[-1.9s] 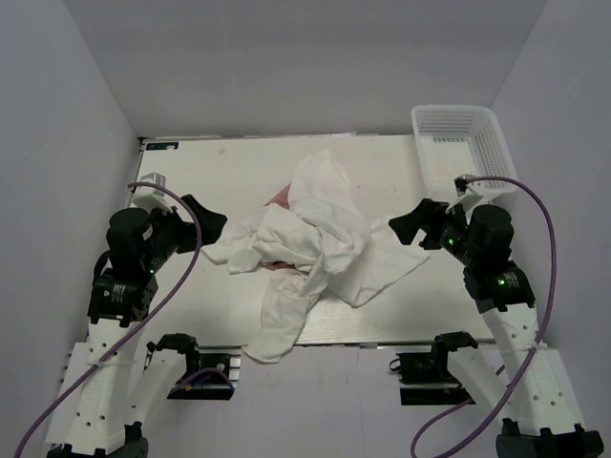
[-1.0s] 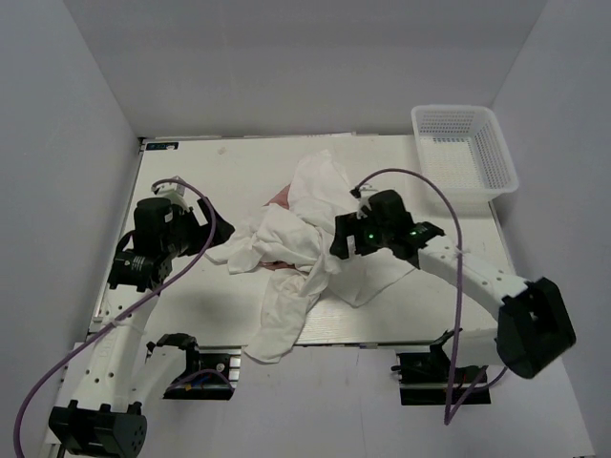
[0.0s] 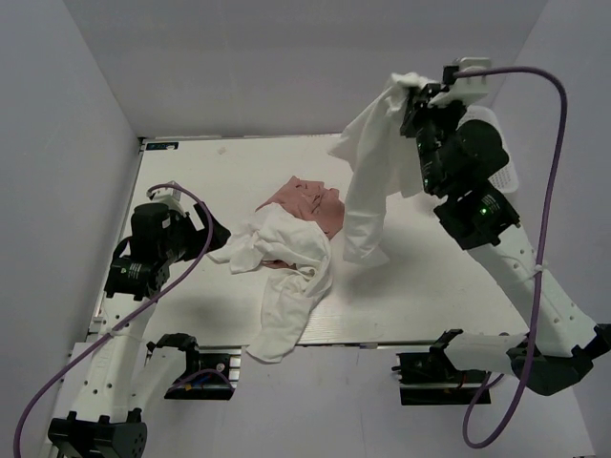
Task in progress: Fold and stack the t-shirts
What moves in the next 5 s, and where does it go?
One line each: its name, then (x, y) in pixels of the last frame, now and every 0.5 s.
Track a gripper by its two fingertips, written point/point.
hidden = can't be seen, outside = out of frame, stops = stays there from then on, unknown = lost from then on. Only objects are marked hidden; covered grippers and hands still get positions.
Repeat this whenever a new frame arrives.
white t-shirt: (382, 160) (448, 104) (532, 109) (462, 150) (464, 153) (468, 153) stops
white t-shirt: (281, 271) (281, 271) (281, 271) (281, 271) (281, 271) (281, 272) (280, 277) (287, 267) (379, 143) (448, 106) (462, 140)
robot's left gripper: (199, 242)/(228, 231) (202, 243)/(231, 232) (211, 244)/(239, 232) (212, 241)/(239, 229) (210, 241)/(238, 230) (206, 237)/(234, 227) (205, 250)/(234, 240) (205, 249)/(233, 240) (212, 252)/(239, 241) (216, 248)/(243, 236) (220, 236)/(246, 224)
robot's right gripper: (414, 85)/(414, 85) outside (564, 15)/(564, 15) (486, 107)/(486, 107) (460, 140)/(488, 146) (380, 131)/(410, 125) (292, 271)/(312, 256) (306, 241)/(306, 241) (392, 112)/(392, 112) (493, 27)/(493, 27) (480, 126)/(480, 126)

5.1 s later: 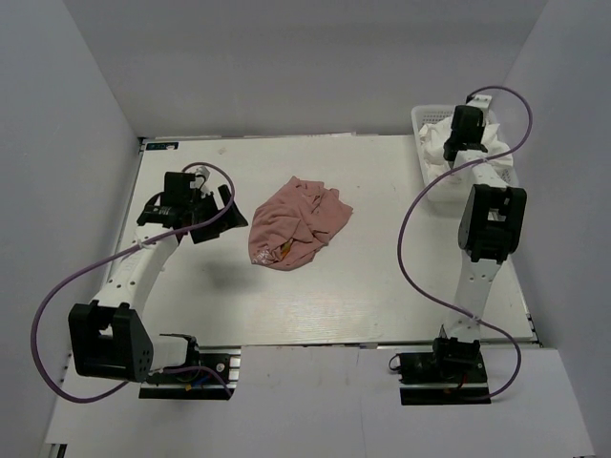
pink printed t-shirt: (298, 223) (298, 223) (298, 223) (299, 223) (302, 209) (301, 188) (279, 217) (299, 245) stops
robot's left gripper: (220, 234)/(246, 222) (214, 235)/(242, 222) (225, 251)/(252, 239) (250, 255)/(273, 250) (260, 247)/(260, 247) (243, 173)/(243, 173) (226, 163)/(226, 163) (246, 228)/(276, 221) (249, 291)/(277, 284) (276, 317)/(302, 314) (278, 304)/(278, 304)
robot's right gripper: (473, 145)/(473, 145) (446, 128)/(476, 133) (370, 183)/(397, 183) (334, 217)/(357, 217) (341, 218)/(341, 218) (391, 142)/(391, 142) (410, 156)/(410, 156) (377, 223)/(406, 229) (378, 241)/(407, 246) (375, 255)/(404, 260) (375, 262)/(403, 267)

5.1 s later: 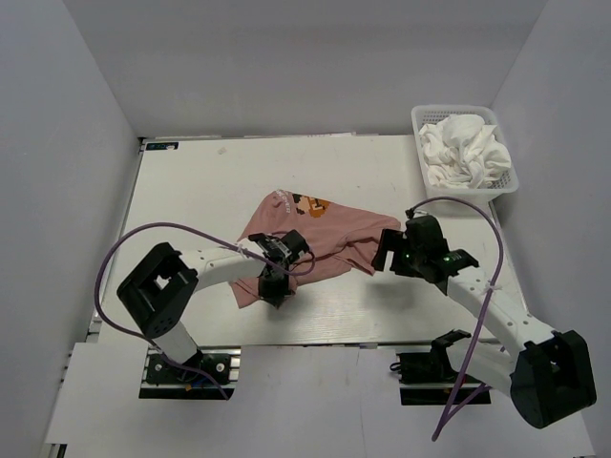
pink printed t-shirt: (299, 245) (301, 242) (307, 223) (314, 202) (296, 207) (331, 214) (334, 168) (318, 98) (313, 176) (309, 224) (308, 230)
robot's left gripper: (277, 303)/(277, 303) (269, 289)/(269, 289) (252, 214)/(252, 214) (171, 134)/(171, 134) (84, 106)/(84, 106) (152, 86)/(152, 86) (219, 48)/(219, 48) (146, 34)/(146, 34) (209, 239)/(209, 239) (220, 306)/(220, 306) (202, 307)/(228, 282)
robot's right gripper: (373, 263)/(401, 267) (361, 266)/(387, 268) (389, 237)/(389, 237) (480, 142)/(480, 142) (591, 116)/(591, 116) (540, 91)/(540, 91) (436, 49)/(436, 49) (482, 35)/(482, 35) (410, 212)/(410, 212) (411, 281)/(412, 282) (424, 269)/(452, 289)

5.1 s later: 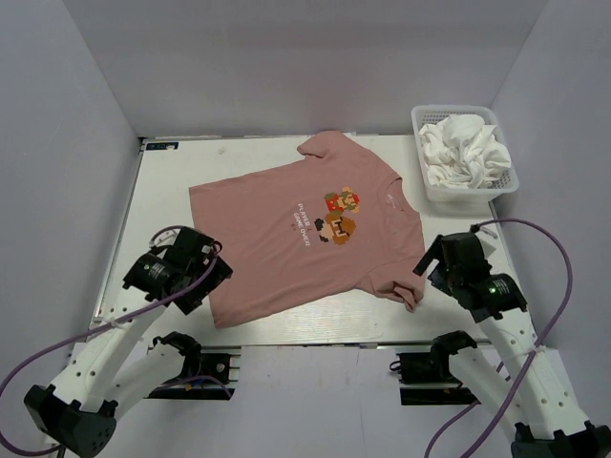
pink printed t-shirt: (307, 231) (307, 231) (304, 224) (297, 208) stops
robot's left gripper: (201, 300)/(228, 275) (213, 261)/(241, 245) (204, 234)/(227, 219) (197, 192)/(220, 179) (185, 210)/(212, 190) (212, 273)/(235, 254) (209, 273)/(234, 254) (207, 273)/(232, 254) (208, 274)/(233, 256) (210, 274)/(236, 256) (211, 263)/(237, 247)
robot's right gripper: (420, 267)/(448, 284) (372, 265)/(400, 269) (366, 231)/(394, 235) (358, 233)/(386, 229) (343, 292)/(369, 285) (354, 283)/(354, 283) (378, 269)/(395, 269) (367, 281)/(392, 277) (381, 292)/(383, 292) (352, 253)/(352, 253) (385, 275)/(415, 275)

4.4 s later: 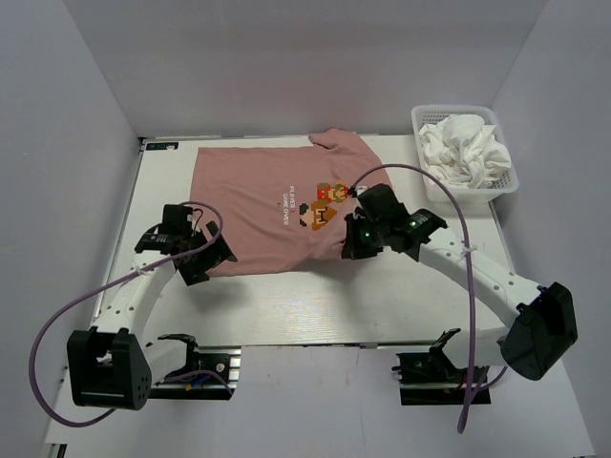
pink printed t-shirt: (292, 205) (294, 206) (295, 208) (292, 206) (288, 204) (288, 204) (289, 205) (296, 214) (314, 246) (314, 246) (307, 237)
robot's left gripper: (210, 276)/(235, 259) (211, 263)/(237, 247) (212, 269)/(238, 253) (210, 271)/(237, 255) (211, 254)/(238, 239) (212, 254)/(238, 239) (212, 253)/(238, 238) (211, 259)/(237, 243) (211, 260)/(237, 244) (221, 235)/(246, 220) (215, 224)/(240, 211)
robot's right gripper: (344, 255)/(344, 255) (386, 278)/(415, 278) (362, 279)/(390, 271) (368, 251)/(368, 251) (335, 210)/(360, 200) (340, 218)/(366, 216) (339, 229)/(339, 229) (361, 282)/(361, 282) (366, 306)/(392, 317) (372, 260)/(402, 264) (351, 231)/(378, 233)

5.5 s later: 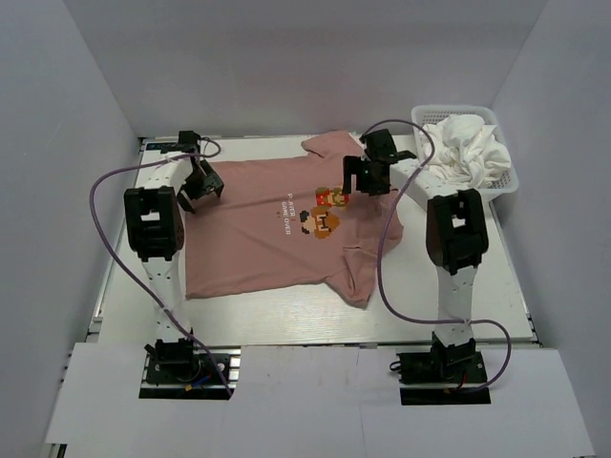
pink printed t-shirt: (295, 220) (295, 220) (295, 221) (296, 222) (299, 225) (299, 225) (300, 222) (305, 213) stops
robot's left gripper: (195, 211)/(218, 197) (209, 246)/(233, 228) (210, 252)/(235, 234) (210, 253)/(235, 234) (210, 252)/(234, 234) (194, 216)/(219, 201) (204, 196)/(228, 185) (211, 183)/(235, 172) (183, 242)/(208, 222) (186, 280)/(197, 266) (193, 270)/(193, 270)
robot's right gripper: (343, 193)/(368, 193) (362, 250)/(387, 248) (368, 260)/(369, 260) (394, 303)/(394, 303) (394, 273)/(422, 289) (356, 223)/(383, 229) (360, 217)/(386, 224) (362, 201)/(387, 207) (367, 215)/(395, 220) (376, 272)/(405, 276) (366, 314)/(395, 313)

